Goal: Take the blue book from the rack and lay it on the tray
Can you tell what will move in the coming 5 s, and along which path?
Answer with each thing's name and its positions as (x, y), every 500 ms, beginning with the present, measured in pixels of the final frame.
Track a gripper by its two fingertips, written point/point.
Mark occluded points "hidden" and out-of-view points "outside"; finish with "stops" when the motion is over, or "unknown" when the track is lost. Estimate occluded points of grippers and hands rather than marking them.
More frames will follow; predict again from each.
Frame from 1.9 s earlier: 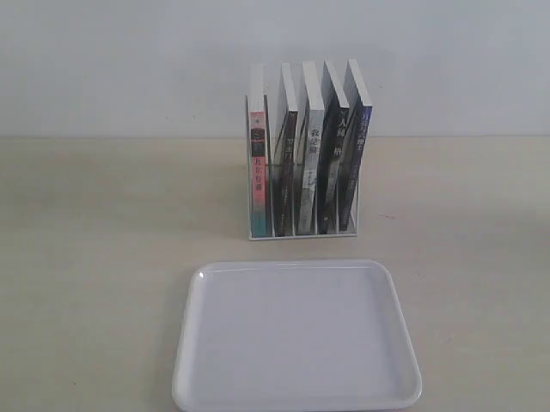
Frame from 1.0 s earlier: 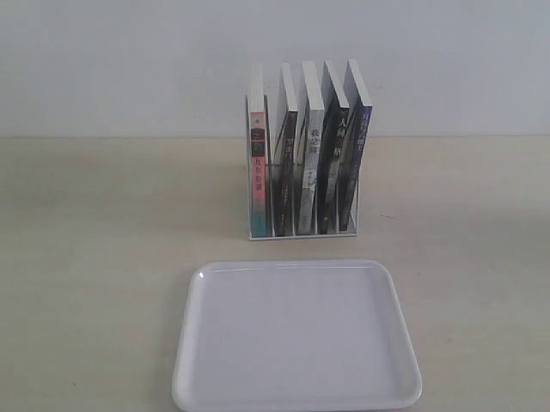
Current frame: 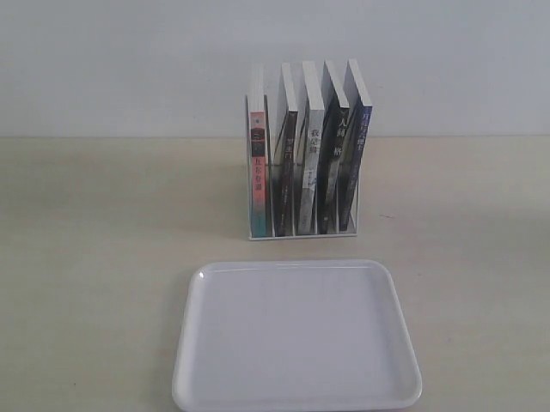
black book: (333, 147) (333, 147) (333, 147) (333, 147) (333, 147) (333, 147) (334, 147) (334, 148) (337, 131) (343, 102) (350, 82)
robot's right gripper: outside (518, 173)/(518, 173) (451, 82)/(451, 82) (324, 71)/(324, 71) (321, 81)/(352, 80) (320, 86)/(349, 87) (323, 95)/(351, 95) (326, 102)/(343, 102) (330, 104)/(339, 104) (343, 48)/(352, 48) (359, 25)/(369, 25)

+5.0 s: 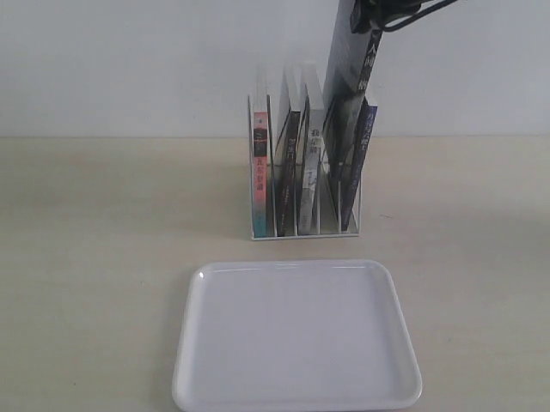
black book: (350, 82) (354, 57) (349, 76) (342, 113) (337, 141) (336, 146) stops
robot's right gripper: (359, 25)/(369, 25) outside (361, 15)/(371, 16) (348, 60)/(358, 61) (339, 98)/(348, 99) (336, 99)/(349, 99) (320, 90)/(359, 93) (320, 9)/(366, 14) (245, 36)/(291, 39) (239, 75)/(280, 73) (236, 83)/(275, 82)

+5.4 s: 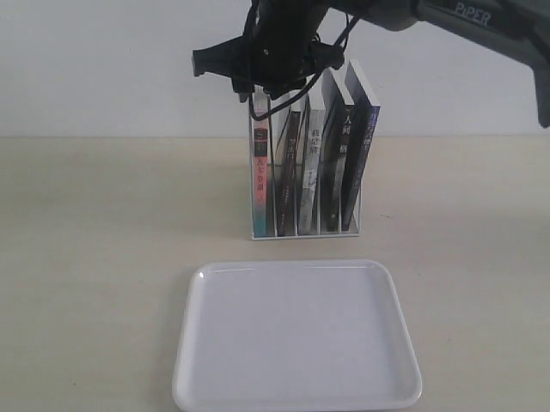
pink and teal book: (260, 150) (263, 150) (264, 127) (264, 100) (265, 82) (265, 97) (265, 121) (265, 145) (265, 150) stops
robot's right gripper: (242, 97)/(274, 95) (249, 109)/(270, 108) (254, 104)/(269, 104) (249, 24)/(267, 23) (255, 4)/(273, 4) (252, 53)/(269, 52) (251, 84)/(266, 83) (241, 88)/(278, 83) outside outside (377, 67)/(420, 61)

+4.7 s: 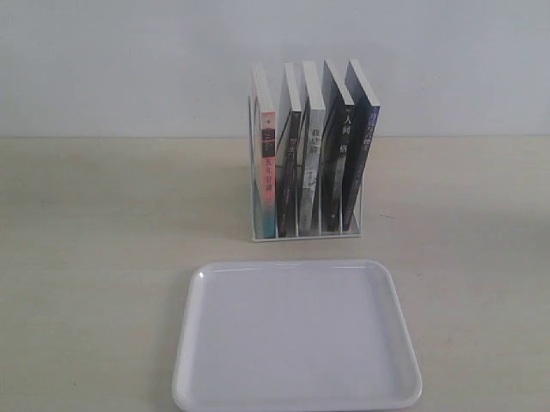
blue book: (358, 148) (358, 148) (358, 148) (358, 148) (360, 139) (376, 81) (417, 53) (437, 77) (482, 231) (423, 254) (402, 259)
robot's right gripper: outside (370, 73)/(412, 68) (349, 94)/(387, 90) (351, 106)/(371, 104) (357, 106)/(366, 105) (377, 30)/(388, 30) outside outside (491, 175)/(507, 174) (418, 185)/(433, 184) (400, 191)/(414, 190)

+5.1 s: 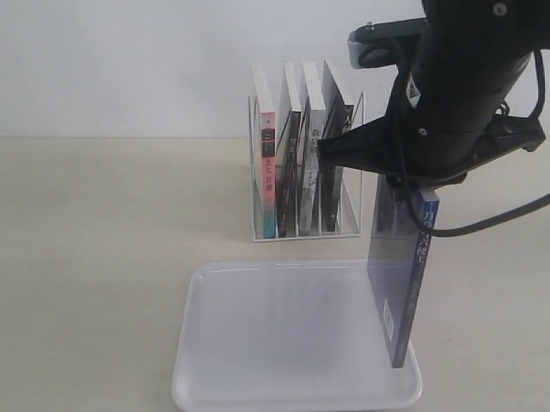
blue book: (400, 259) (399, 266) (398, 275) (387, 281) (363, 289) (343, 295) (294, 330) stops
robot's right gripper: (399, 191)/(413, 190) (394, 199)/(408, 197) (396, 210)/(410, 208) (384, 211)/(397, 209) (310, 212)/(364, 209) (289, 206)/(343, 205) (273, 197)/(326, 198) (309, 167)/(365, 162) (435, 103)/(509, 89) (419, 206)/(480, 189) (432, 281)/(433, 280)

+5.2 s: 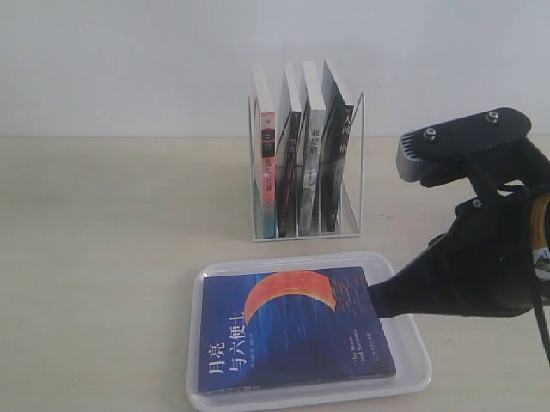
robot's right gripper: (430, 280)/(432, 279) (427, 274)/(429, 274) (533, 239)/(535, 239) outside outside outside outside outside outside stops

